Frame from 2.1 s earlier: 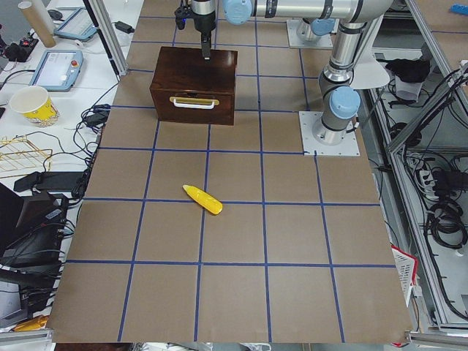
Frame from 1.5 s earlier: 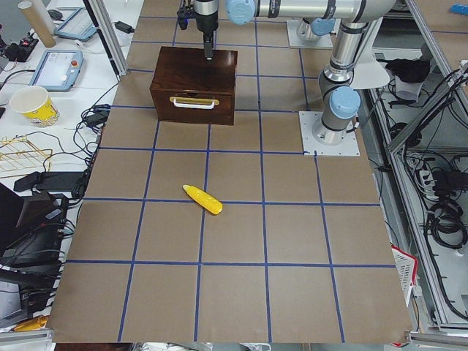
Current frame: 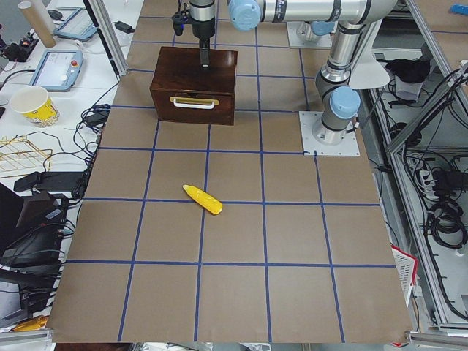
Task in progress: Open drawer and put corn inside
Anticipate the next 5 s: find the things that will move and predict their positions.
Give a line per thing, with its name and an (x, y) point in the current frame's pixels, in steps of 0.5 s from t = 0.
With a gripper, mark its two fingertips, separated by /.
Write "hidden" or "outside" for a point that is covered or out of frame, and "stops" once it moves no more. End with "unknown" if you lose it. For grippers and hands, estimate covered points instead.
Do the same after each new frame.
robot's left gripper: (205, 72)/(205, 57) (197, 97)/(198, 79) (184, 113)/(189, 94) (183, 124)/(188, 104) (184, 126)/(188, 106) (183, 123)/(187, 103) (184, 123)/(190, 103) stops

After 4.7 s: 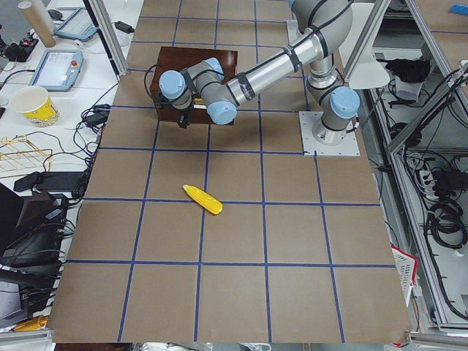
wooden drawer with white handle: (193, 94) (193, 94) (193, 95) (193, 96) (193, 97) (193, 99) (192, 101) (192, 104) (192, 107) (192, 110) (192, 113)
robot's left gripper: (188, 124)/(193, 104) (187, 124)/(192, 105) (186, 126)/(191, 107) (182, 128)/(188, 109) (182, 129)/(187, 110) (182, 131)/(187, 112) (182, 134)/(188, 114) (183, 138)/(188, 119) (181, 141)/(187, 122) (181, 145)/(187, 126) (181, 150)/(188, 130)

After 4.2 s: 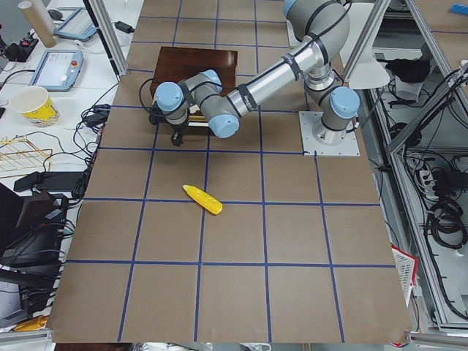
robot's left gripper: (181, 142)/(187, 123) (181, 147)/(188, 127) (181, 151)/(188, 131) (180, 152)/(187, 133) (181, 146)/(189, 126) (184, 158)/(192, 137) (187, 179)/(199, 159) (192, 192)/(206, 173) (197, 198)/(211, 180) (198, 201)/(211, 184) (197, 205)/(211, 188)

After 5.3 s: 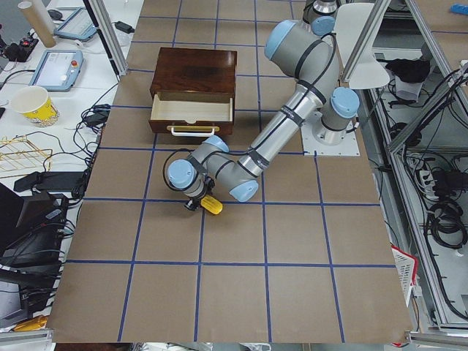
yellow corn cob: (204, 200) (203, 200) (200, 191) (193, 166) (186, 142) (186, 125) (187, 109) (187, 101) (187, 107) (187, 112) (187, 115)
robot's left gripper: (199, 207)/(211, 191) (204, 204)/(208, 198) (198, 201)/(203, 196) (190, 182)/(194, 177) (186, 148)/(189, 144) (185, 119)/(187, 114) (188, 104)/(189, 99) (191, 105)/(192, 101) (190, 112)/(191, 108) (189, 116)/(190, 112) (188, 120)/(189, 108)

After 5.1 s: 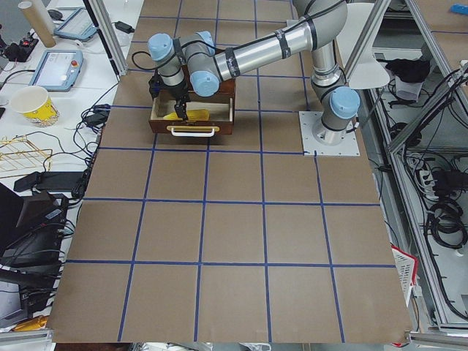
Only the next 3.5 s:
robot's left gripper: (186, 120)/(188, 104) (182, 108)/(185, 92) (184, 88)/(186, 71) (194, 63)/(197, 48) (206, 58)/(209, 43) (212, 61)/(214, 46) stops

